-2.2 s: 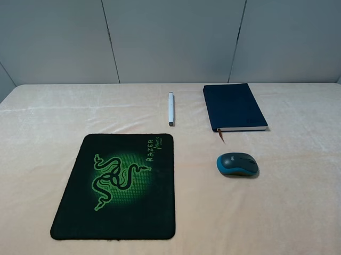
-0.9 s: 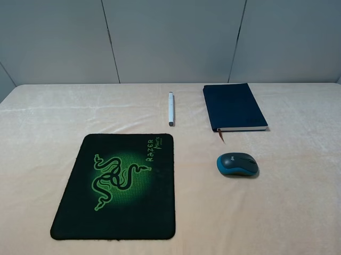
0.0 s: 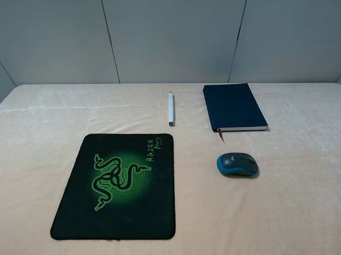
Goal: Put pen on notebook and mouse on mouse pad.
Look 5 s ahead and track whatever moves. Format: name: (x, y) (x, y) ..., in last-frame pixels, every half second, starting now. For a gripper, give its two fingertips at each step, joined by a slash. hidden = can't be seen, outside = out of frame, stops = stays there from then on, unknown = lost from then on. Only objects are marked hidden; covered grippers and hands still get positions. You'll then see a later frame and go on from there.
left gripper: outside outside outside (127, 113)/(93, 98) (180, 132)/(156, 107) (215, 167)/(201, 134) (234, 174)/(226, 143) (244, 175)/(235, 146) (247, 178)/(238, 150) (244, 182)/(236, 153) (244, 182)/(237, 155)

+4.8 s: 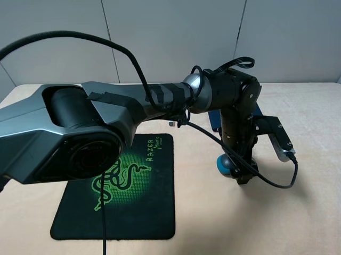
gray and blue computer mouse: (238, 164) (237, 163) (234, 156) (230, 146) (208, 148) (177, 156) (145, 165) (118, 173) stops
left gripper: (243, 184)/(236, 154) (245, 180)/(239, 158) (245, 171)/(239, 152) (243, 161)/(238, 142) (220, 162)/(215, 144) (185, 171)/(181, 152) (149, 179)/(147, 159) (123, 188)/(120, 168) (126, 187)/(117, 167) (130, 184)/(117, 166) (131, 183)/(113, 163)

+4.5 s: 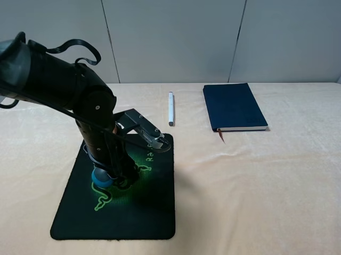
left gripper: (129, 184)/(117, 166) (131, 183)/(114, 164) (133, 182)/(110, 161) (133, 180)/(104, 158) (113, 166)/(77, 143) outside outside outside outside outside outside

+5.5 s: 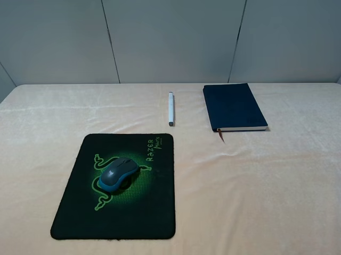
right gripper: outside outside outside outside (315, 57)/(340, 43) (255, 59)/(293, 43) (186, 70)/(224, 52) (158, 88)/(193, 75) (157, 105)/(191, 96) (155, 98)/(188, 94) (153, 101)/(185, 99)

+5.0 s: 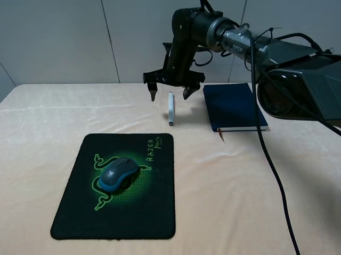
white marker pen: (171, 109) (171, 109) (171, 109) (171, 109) (172, 109) (175, 109) (177, 108) (177, 107) (178, 88) (195, 86) (216, 90)
right gripper: (153, 101)/(185, 99) (158, 108)/(189, 104) (160, 110)/(191, 105) (162, 111)/(192, 106) (164, 111)/(190, 107) (170, 110)/(184, 108) (173, 110)/(181, 108) (174, 109)/(181, 108) (174, 89)/(181, 88) (190, 87)/(198, 86) (211, 91)/(219, 89)

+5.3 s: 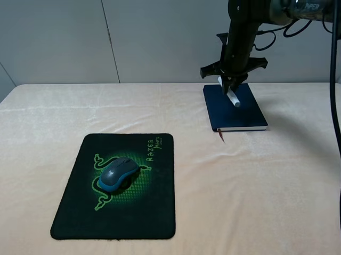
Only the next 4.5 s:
white marker pen: (229, 92) (235, 102) (238, 101) (238, 105) stops
right gripper: (225, 94)/(233, 92) (232, 103)/(239, 101) (235, 103)/(243, 100) (225, 103)/(254, 99) (227, 100)/(258, 95) (231, 97)/(264, 90) (243, 88)/(282, 81) (281, 90)/(330, 81) outside outside

